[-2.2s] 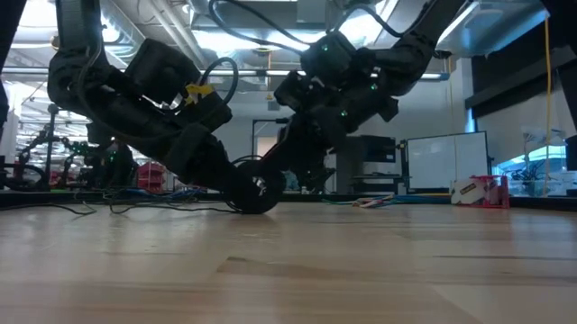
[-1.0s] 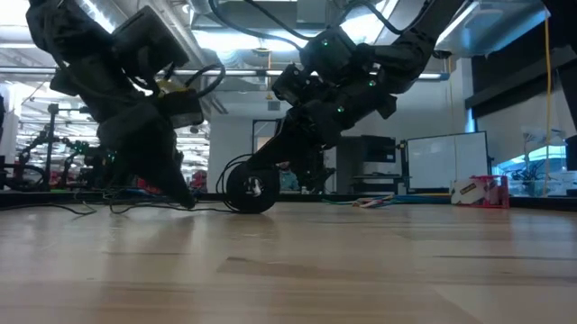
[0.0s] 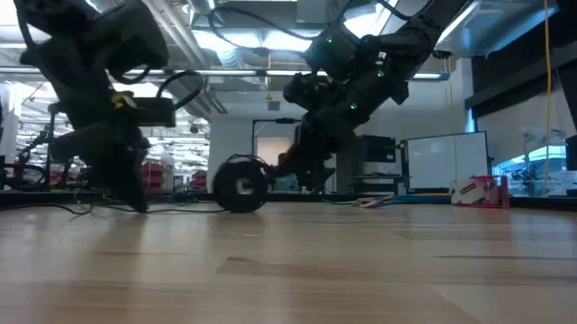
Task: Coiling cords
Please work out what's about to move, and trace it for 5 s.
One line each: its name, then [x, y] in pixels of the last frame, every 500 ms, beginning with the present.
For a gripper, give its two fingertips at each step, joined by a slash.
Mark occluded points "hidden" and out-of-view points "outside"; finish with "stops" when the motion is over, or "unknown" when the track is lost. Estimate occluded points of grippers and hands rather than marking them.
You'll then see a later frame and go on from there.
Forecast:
black cord spool: [241, 187] [231, 187] [229, 186] [229, 186] [231, 185] [233, 184] [238, 161] [244, 124] [249, 87] [258, 60] [267, 37]
thin black cord: [132, 204] [132, 206] [133, 206] [133, 206] [135, 206] [138, 207] [143, 204] [147, 200] [152, 195] [157, 191] [161, 186]
robot's left gripper: [146, 211]/[146, 211] [129, 210]/[129, 210] [143, 206]/[142, 207] [189, 145]/[190, 145] [208, 164]/[210, 166] [211, 157]/[212, 159] [203, 145]/[203, 145] [225, 123]/[228, 120] [233, 113]/[240, 109] [229, 141]/[229, 141] [220, 143]/[220, 143]
robot's right gripper: [275, 173]/[274, 172] [283, 176]/[282, 176] [277, 171]/[275, 170] [273, 166]/[270, 165] [248, 167]/[245, 164] [244, 177]/[244, 177] [258, 135]/[258, 135] [265, 78]/[265, 78] [266, 75]/[266, 75] [266, 45]/[266, 45] [287, 21]/[287, 21]

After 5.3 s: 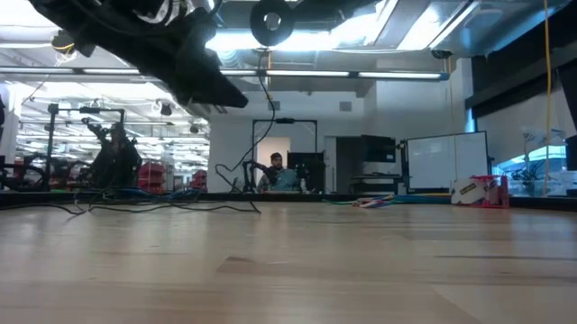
black cord spool: [272, 22] [272, 23] [271, 20] [268, 20] [283, 42] [281, 103] [262, 130] [254, 133] [251, 135] [256, 151] [260, 166]
thin black cord: [164, 183] [164, 183] [164, 182] [163, 183] [160, 186] [157, 193] [155, 191] [155, 191] [156, 192] [157, 189] [158, 187]
robot's left gripper: [244, 106]/[245, 106] [255, 84]/[261, 76] [259, 79]/[264, 74] [257, 90]/[257, 90] [247, 104]/[247, 104] [230, 123]/[230, 123] [237, 103]/[237, 103] [249, 105]/[249, 105] [243, 106]/[243, 106] [257, 81]/[257, 81] [251, 90]/[251, 91]
robot's right gripper: [287, 20]/[287, 20] [287, 21]/[287, 21] [286, 17]/[286, 17] [284, 13]/[284, 13] [299, 33]/[299, 33] [302, 104]/[302, 104] [289, 148]/[289, 148] [268, 136]/[268, 136] [277, 147]/[277, 147] [271, 138]/[271, 138] [274, 143]/[272, 142]

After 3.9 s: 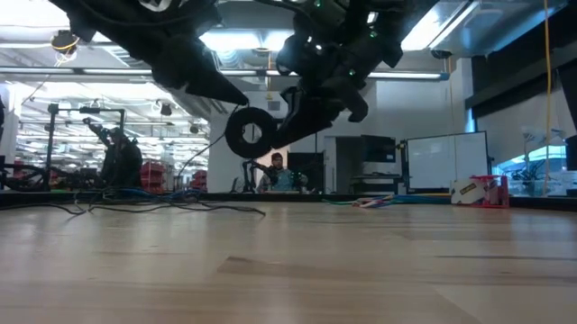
black cord spool: [251, 132] [255, 148] [259, 163] [254, 170] [246, 170] [247, 170] [253, 169] [254, 164] [252, 156] [258, 157] [261, 171]
thin black cord: [156, 193] [157, 190] [158, 187] [158, 186] [158, 186] [158, 186] [158, 186] [159, 185] [161, 182] [163, 183] [163, 186]
robot's left gripper: [247, 103]/[247, 103] [255, 84]/[255, 84] [252, 90]/[252, 90] [250, 93]/[250, 93] [250, 93]/[250, 93] [250, 93]/[250, 93] [250, 93]/[250, 93] [253, 89]/[253, 89] [258, 79]/[259, 79] [262, 85]/[262, 85] [266, 98]/[266, 98]
robot's right gripper: [273, 144]/[273, 144] [273, 140]/[273, 140] [271, 143]/[270, 143] [317, 120]/[310, 121] [303, 157]/[300, 157] [295, 135]/[298, 137] [296, 137]/[298, 140] [295, 133]/[297, 137] [289, 128]/[291, 136] [284, 153]/[290, 154] [282, 156]/[288, 153]

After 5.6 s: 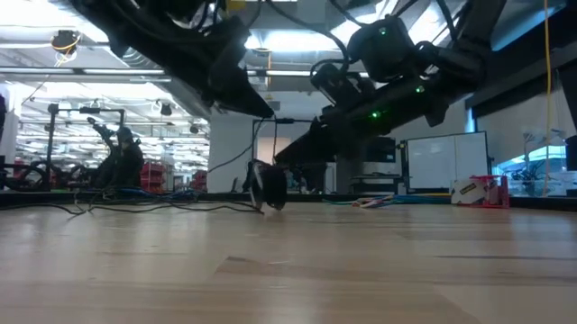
black cord spool: [269, 185] [271, 187] [271, 186] [268, 184] [273, 160] [280, 124] [282, 115] [281, 141] [270, 114] [252, 64] [251, 62]
thin black cord: [165, 191] [165, 192] [165, 193] [165, 193] [162, 190] [158, 191] [159, 192] [159, 193] [155, 190] [152, 183] [153, 182]
robot's left gripper: [270, 115]/[270, 115] [272, 127]/[272, 127] [272, 127]/[272, 127] [272, 126]/[272, 126] [264, 104]/[264, 104] [237, 127]/[237, 127] [242, 121]/[243, 121] [240, 123]/[243, 124] [222, 133]/[224, 134] [216, 152]/[219, 152] [197, 98]/[200, 95]
robot's right gripper: [276, 158]/[281, 155] [284, 178]/[291, 173] [284, 178]/[289, 175] [290, 180]/[291, 180] [290, 158]/[290, 158] [303, 123]/[303, 123] [300, 94]/[300, 94] [300, 132]/[300, 132] [289, 110]/[289, 110] [273, 61]/[273, 61] [271, 57]/[271, 57]

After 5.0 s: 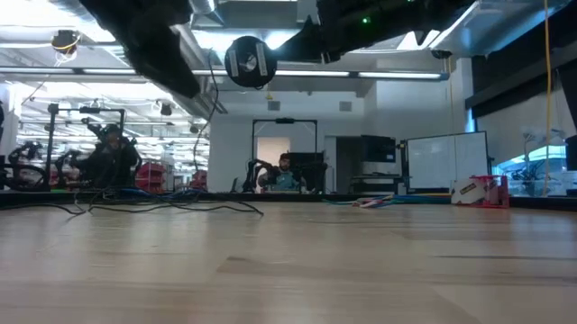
black cord spool: [251, 62] [251, 58] [251, 58] [247, 39] [252, 43] [296, 138] [317, 188] [320, 198] stops
thin black cord: [153, 182] [156, 183] [156, 183] [154, 183] [154, 185] [158, 191] [160, 201] [160, 206] stops
robot's left gripper: [197, 98]/[200, 95] [203, 104]/[209, 101] [213, 114]/[220, 115] [221, 124]/[221, 124] [224, 130]/[224, 130] [247, 112]/[248, 112] [239, 125]/[240, 125] [238, 127]/[239, 127] [238, 126]/[239, 127] [236, 130]/[237, 130] [235, 130]/[236, 131]
robot's right gripper: [271, 57]/[271, 57] [271, 53]/[271, 53] [271, 53]/[271, 53] [270, 49]/[270, 49] [264, 12]/[264, 12] [260, 28]/[260, 28] [299, 126]/[300, 125] [339, 165]/[339, 155] [309, 150]/[307, 146] [310, 185]/[309, 172] [321, 192]/[320, 179]

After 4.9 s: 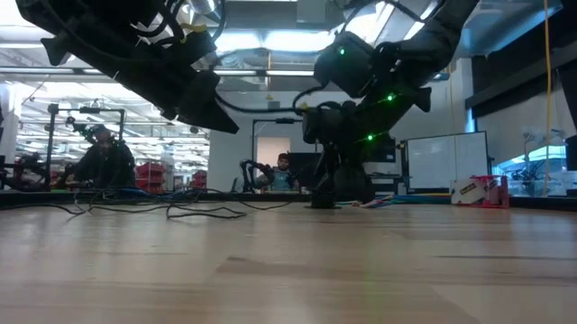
black cord spool: [323, 198] [320, 184] [318, 169] [316, 155] [315, 155] [315, 156] [313, 155] [310, 152] [306, 145] [300, 141] [296, 138]
robot's left gripper: [236, 130]/[236, 130] [235, 130]/[236, 131] [235, 130]/[236, 130] [246, 98]/[247, 98] [261, 102]/[267, 97] [308, 152]/[319, 160] [298, 141]/[299, 142] [257, 148]/[257, 149] [253, 147]/[253, 147] [265, 117]/[272, 119] [283, 112]/[290, 111]
robot's right gripper: [317, 190]/[316, 176] [327, 200]/[326, 190] [323, 182]/[323, 181] [323, 139]/[323, 139] [325, 144]/[325, 144] [322, 141]/[322, 141] [322, 141]/[322, 141] [311, 128]/[311, 128] [313, 128]/[313, 127] [309, 126]/[309, 126] [303, 123]/[302, 123]

